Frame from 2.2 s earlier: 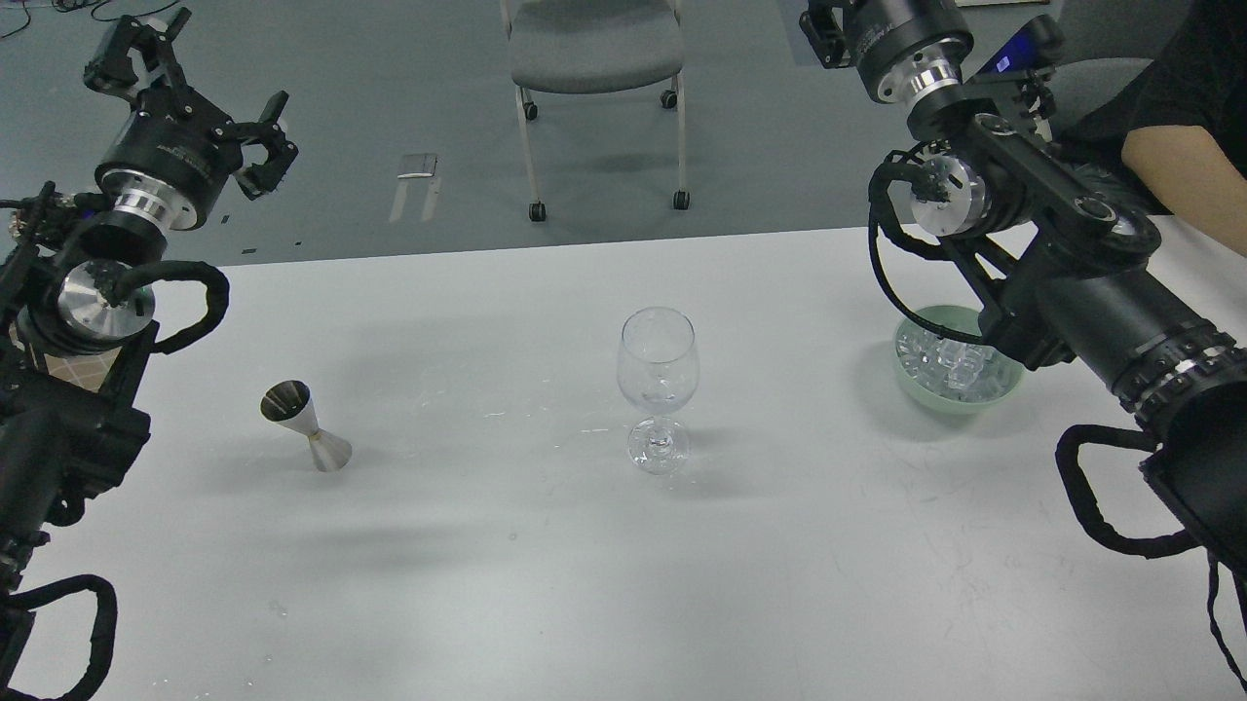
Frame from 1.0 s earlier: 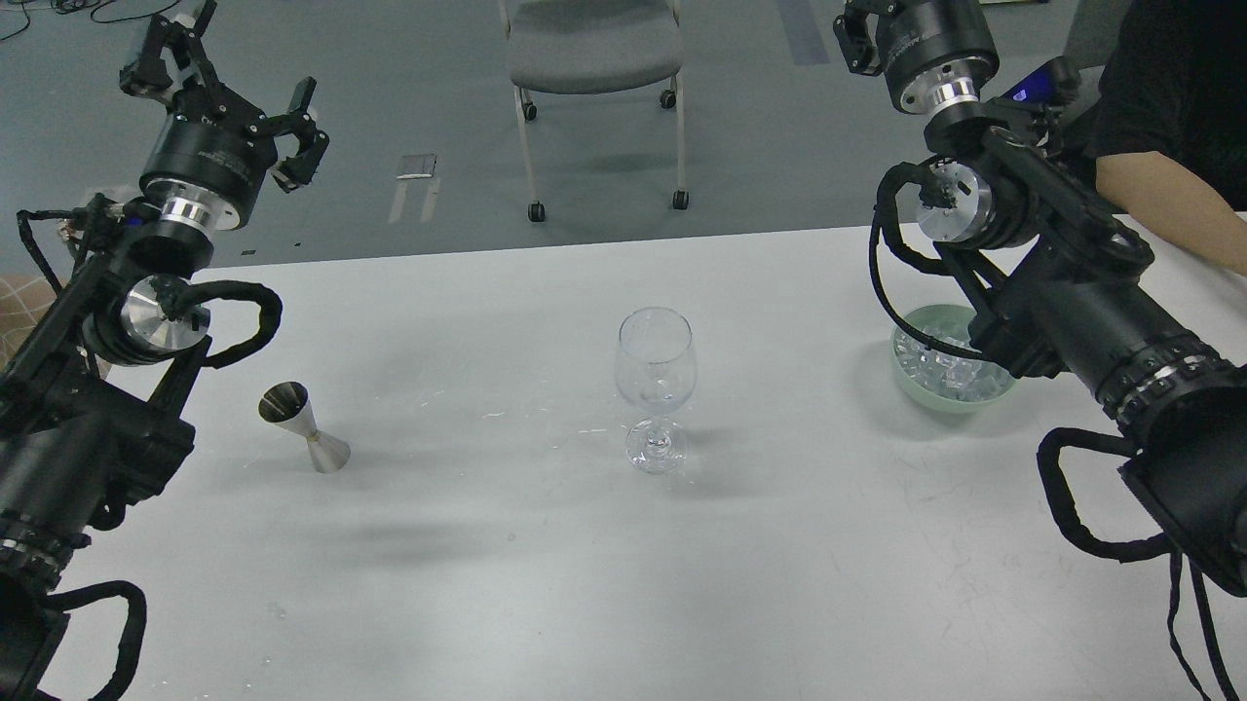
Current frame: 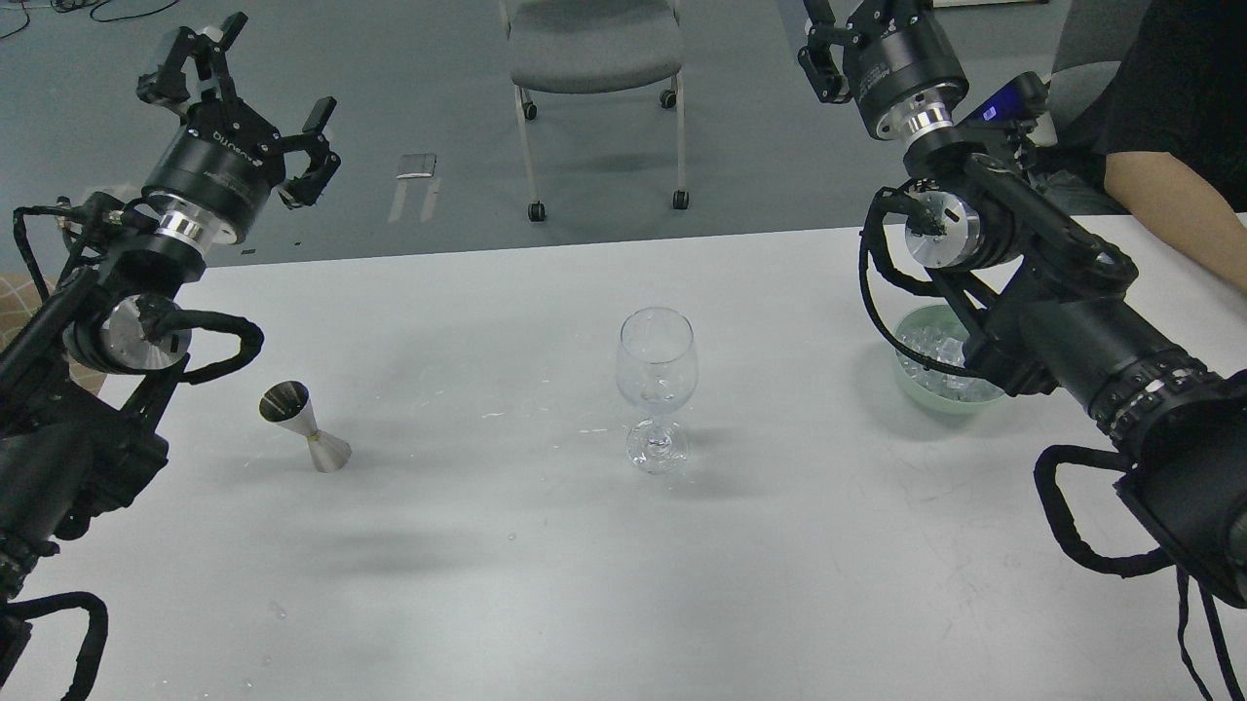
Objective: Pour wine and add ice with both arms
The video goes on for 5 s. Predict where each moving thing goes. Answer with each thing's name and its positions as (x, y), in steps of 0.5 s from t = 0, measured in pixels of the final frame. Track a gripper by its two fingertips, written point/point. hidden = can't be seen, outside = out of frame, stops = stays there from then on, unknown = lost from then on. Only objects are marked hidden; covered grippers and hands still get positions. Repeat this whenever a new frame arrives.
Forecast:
robot's left gripper: (240, 19)/(325, 96) (230, 13)/(315, 89) (219, 5)/(308, 81) (213, 1)/(305, 78) outside/(271, 72) (113, 103)/(227, 162) (11, 287)/(142, 302) (100, 413)/(213, 425) (191, 450)/(291, 465) (240, 456)/(329, 468) (248, 437)/(335, 451)
robot's right gripper: outside outside outside outside outside outside outside outside outside/(790, 1) stops

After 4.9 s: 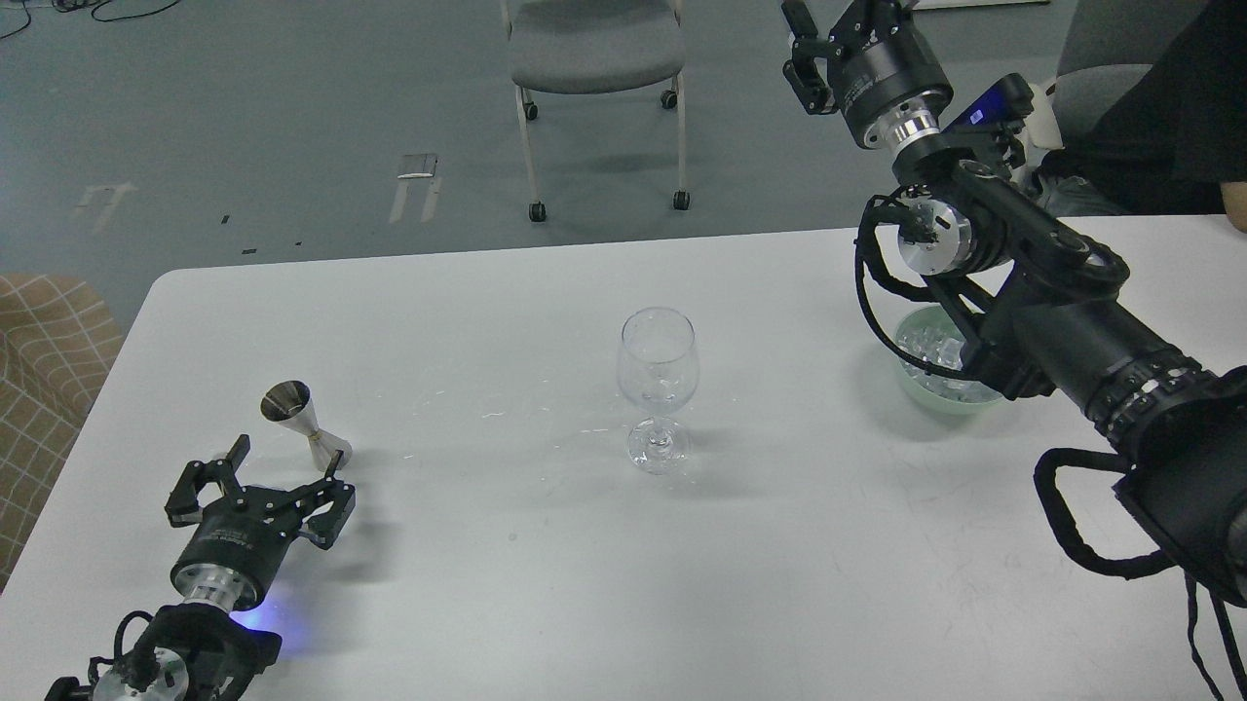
steel jigger: (306, 426) (306, 426) (306, 426) (307, 419) (307, 409) (307, 377) (314, 312) (335, 287) (362, 291) (396, 302) (425, 306)
robot's left gripper: (247, 445)/(335, 458) (257, 421)/(338, 434) (261, 401)/(335, 413) (275, 390)/(324, 399) (319, 392)/(321, 393) (318, 370)/(318, 370) (333, 299)/(333, 299) (360, 277)/(360, 277) (368, 265)/(368, 265) (409, 279)/(409, 279) (442, 290)/(442, 290)
robot's right gripper: outside/(791, 5) outside/(790, 4) outside/(791, 5) outside/(790, 2) outside outside outside outside/(792, 67) (868, 31)/(814, 107) (856, 59)/(805, 133) (846, 67)/(795, 141)

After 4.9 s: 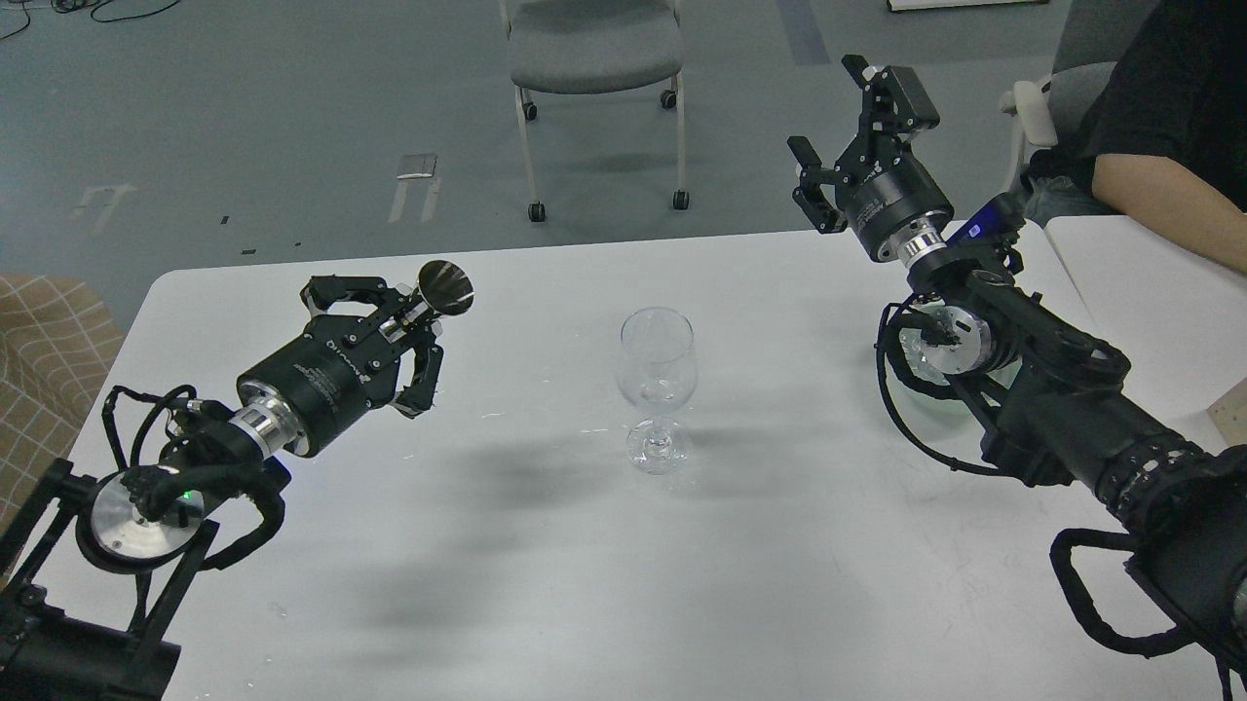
steel jigger: (419, 308) (477, 291) (526, 271) (557, 273) (571, 274) (584, 274) (596, 261) (590, 249) (599, 218) (573, 206) (378, 207)
robot's left gripper: (439, 292)/(439, 292) (497, 272)/(497, 272) (541, 253)/(541, 253) (580, 259)/(580, 259) (599, 265)/(599, 265) (590, 259)/(590, 259) (594, 236)/(594, 236) (586, 217)/(586, 217) (596, 181)/(596, 181) (576, 175)/(576, 175) (389, 185)/(415, 207)

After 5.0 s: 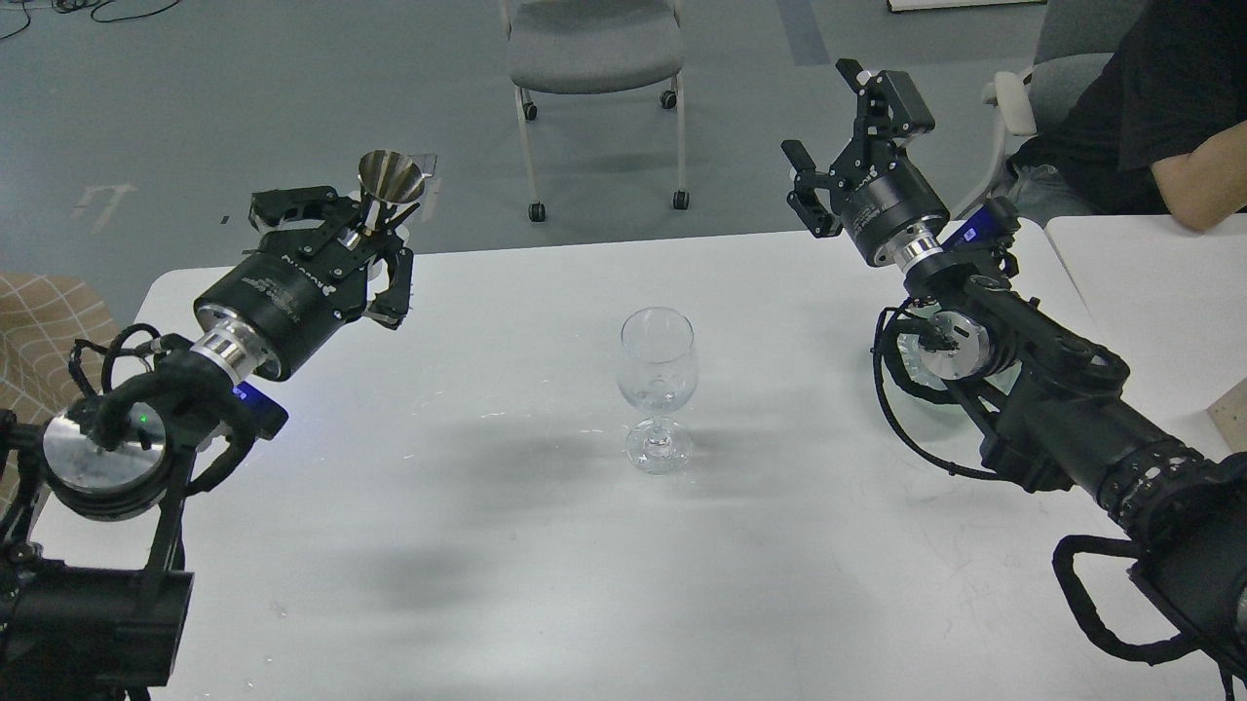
steel jigger: (382, 203) (342, 293) (322, 375) (314, 413) (309, 423) stops
robot's left gripper: (394, 181)/(419, 202) (352, 285)/(379, 299) (323, 341)/(353, 354) (315, 373)/(350, 387) (283, 378)/(360, 407) (269, 379)/(349, 412) (238, 431)/(317, 471) (54, 388)/(150, 426) outside/(50, 202) (46, 60)/(149, 134) (73, 64)/(174, 136)
robot's right gripper: (841, 71)/(789, 145) (842, 74)/(791, 148) (843, 76)/(792, 149) (843, 76)/(792, 149) (843, 76)/(791, 149) (843, 75)/(792, 148) (881, 54)/(828, 130) (943, 62)/(898, 141) (922, 113)/(930, 166) (972, 294)/(1033, 262) (958, 353)/(1006, 323)

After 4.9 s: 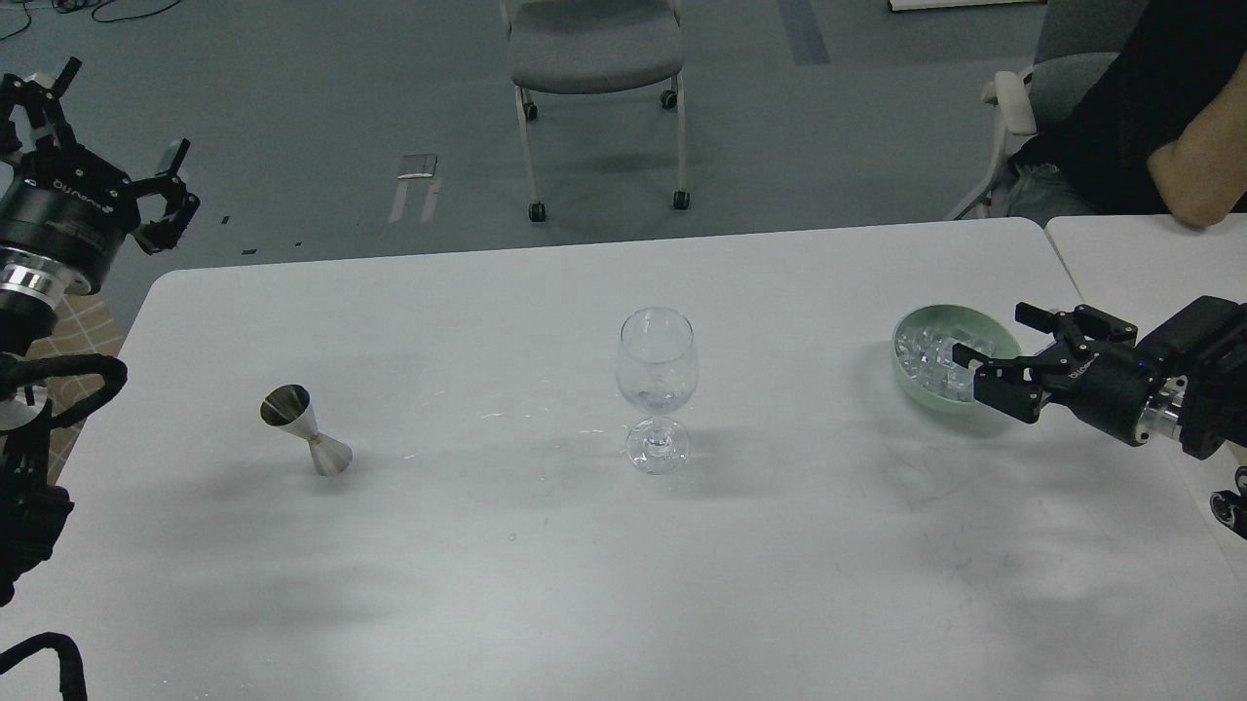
clear ice cube: (943, 345) (943, 345) (943, 345) (943, 345) (941, 243) (820, 205) (681, 261) (666, 280) (662, 288) (661, 290) (656, 372)
robot's left gripper: (70, 64)/(172, 136) (77, 64)/(178, 136) (77, 64)/(178, 136) (82, 64)/(183, 136) (84, 64)/(184, 135) (90, 64)/(191, 135) stops
robot's right gripper: (967, 351)/(1021, 317) (944, 356)/(983, 329) (931, 367)/(964, 343) (937, 362)/(941, 359) (947, 259)/(948, 258) (787, 224)/(788, 223) (671, 276)/(672, 275) (652, 307)/(657, 297) (649, 308)/(659, 292) (645, 319)/(659, 296) (640, 319)/(665, 280)

